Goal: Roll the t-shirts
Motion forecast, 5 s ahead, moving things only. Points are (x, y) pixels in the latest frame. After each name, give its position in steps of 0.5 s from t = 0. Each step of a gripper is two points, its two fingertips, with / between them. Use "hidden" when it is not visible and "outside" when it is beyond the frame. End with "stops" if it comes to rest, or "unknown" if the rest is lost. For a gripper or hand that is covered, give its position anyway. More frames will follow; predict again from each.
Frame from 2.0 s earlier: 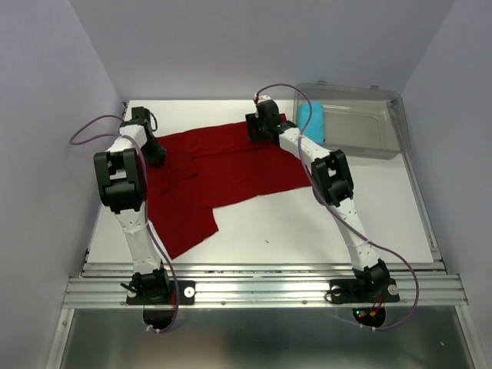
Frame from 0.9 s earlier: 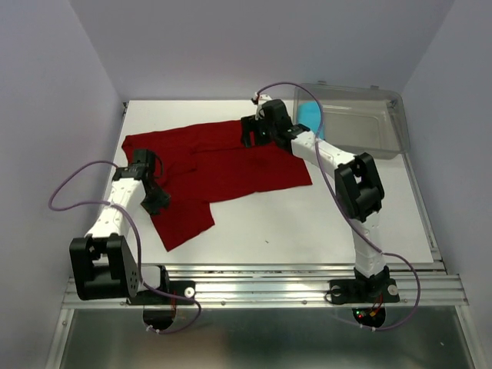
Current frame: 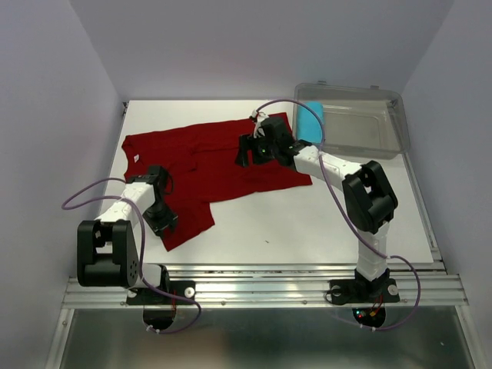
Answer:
robot's left gripper: (165, 237)/(171, 233) (170, 231)/(176, 227) (170, 180)/(175, 176) (173, 176)/(177, 173) (167, 170)/(172, 167) (167, 170)/(172, 167) (159, 172)/(164, 169) (164, 171)/(168, 169) (166, 167)/(171, 165) (176, 160)/(178, 159) (190, 159)/(197, 157)
robot's right gripper: (235, 161)/(251, 157) (236, 161)/(252, 156) (237, 171)/(254, 167) (246, 166)/(264, 161) (255, 128)/(274, 126) (277, 128)/(296, 127) (260, 140)/(278, 138) (258, 149)/(276, 147) (261, 141)/(279, 139) (258, 145)/(276, 144) (257, 147)/(275, 146)

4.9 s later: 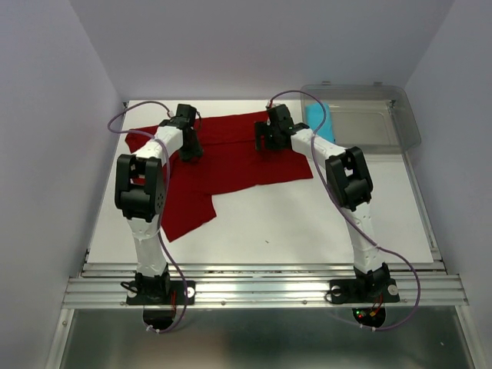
robot's left gripper: (191, 161)/(197, 158) (192, 161)/(196, 160) (197, 160)/(197, 160) (198, 157)/(200, 157) (193, 157)/(199, 155) (195, 162)/(198, 161) (198, 161)/(198, 161) (201, 155)/(201, 155) (192, 163)/(200, 161) (175, 229)/(182, 224) (178, 232)/(186, 225)

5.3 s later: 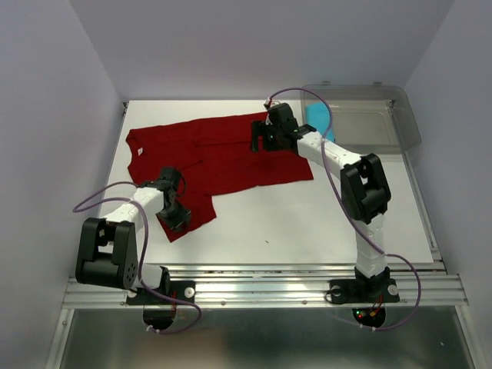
robot's left gripper: (183, 229)/(187, 226) (178, 201)/(178, 201) (172, 200)/(172, 200) (171, 205)/(171, 205) (172, 205)/(172, 205) (171, 207)/(171, 207) (172, 205)/(172, 205) (171, 168)/(171, 168) (166, 157)/(166, 157) (160, 151)/(160, 151) (164, 145)/(164, 145)
robot's right gripper: (250, 148)/(269, 146) (260, 157)/(279, 155) (288, 184)/(307, 192) (303, 180)/(312, 190) (304, 179)/(304, 179) (307, 187)/(307, 187) (310, 186)/(310, 186) (305, 160)/(305, 160) (298, 150)/(298, 150) (297, 146)/(297, 146) (296, 146)/(297, 147)

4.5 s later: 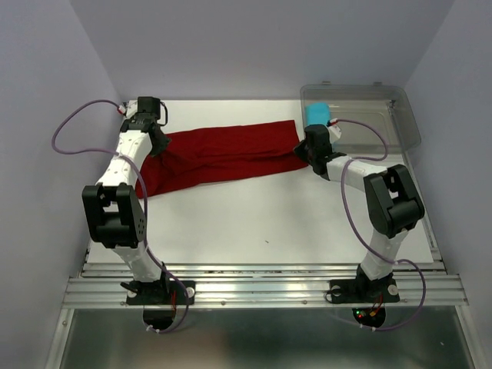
robot's left gripper: (160, 151)/(160, 151) (164, 143)/(164, 143) (153, 139)/(168, 130) (169, 166)/(182, 158) (167, 165)/(180, 156) (171, 165)/(183, 157) (176, 162)/(186, 154) (185, 145)/(193, 138) (187, 126)/(196, 118) (176, 139)/(186, 131) (162, 167)/(173, 160)
robot's right gripper: (297, 146)/(297, 146) (295, 146)/(297, 148) (286, 144)/(293, 150) (279, 143)/(287, 149) (276, 139)/(286, 145) (276, 140)/(287, 146) (276, 140)/(287, 146) (276, 141)/(288, 147) (275, 142)/(288, 148) (258, 139)/(273, 142) (259, 149)/(276, 149)

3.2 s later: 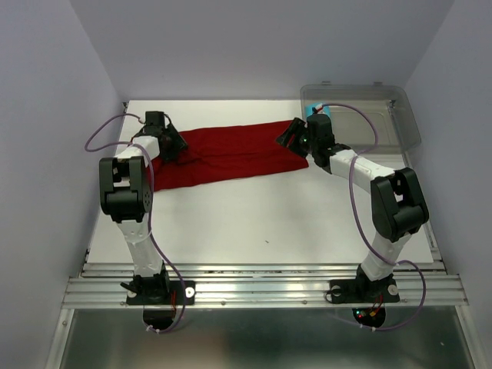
red t-shirt: (216, 155) (217, 156) (217, 157) (218, 158) (218, 160) (219, 161) (219, 162) (220, 164) (220, 165) stops
robot's left gripper: (178, 156)/(188, 149) (186, 138)/(195, 130) (186, 125)/(194, 117) (169, 156)/(180, 148) (165, 174)/(175, 167) (167, 157)/(177, 150) (190, 136)/(201, 132) (179, 145)/(191, 140) (183, 164)/(194, 159) (189, 140)/(200, 136) (175, 116)/(189, 110)
robot's right gripper: (276, 140)/(287, 146) (276, 141)/(288, 147) (273, 139)/(287, 144) (255, 145)/(271, 146) (260, 151)/(277, 150) (258, 181)/(275, 181) (260, 201)/(281, 198) (272, 183)/(292, 181) (280, 194)/(299, 193) (256, 227)/(275, 223) (259, 208)/(278, 204)

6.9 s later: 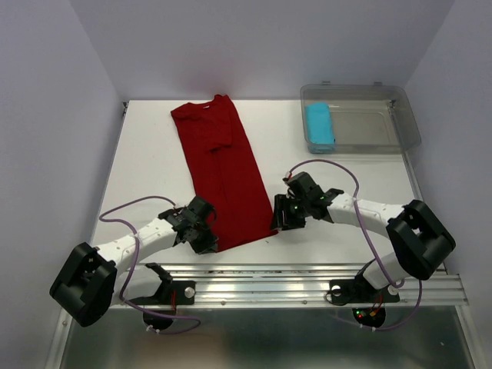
red t-shirt: (223, 171) (223, 171) (222, 166) (221, 161) stops
robot's left gripper: (216, 249)/(216, 249) (215, 247)/(215, 247) (216, 230)/(216, 230) (211, 220)/(211, 220) (206, 208)/(206, 208) (198, 201)/(206, 194) (196, 202)/(202, 196) (194, 216)/(201, 211) (200, 216)/(202, 214) (202, 213)/(203, 212) (201, 212)/(203, 210)
robot's right gripper: (269, 229)/(280, 229) (272, 230)/(272, 230) (271, 210)/(271, 210) (264, 194)/(264, 194) (259, 188)/(259, 188) (253, 182)/(262, 183) (258, 185)/(266, 185) (259, 192)/(266, 191) (260, 191)/(262, 191) stops

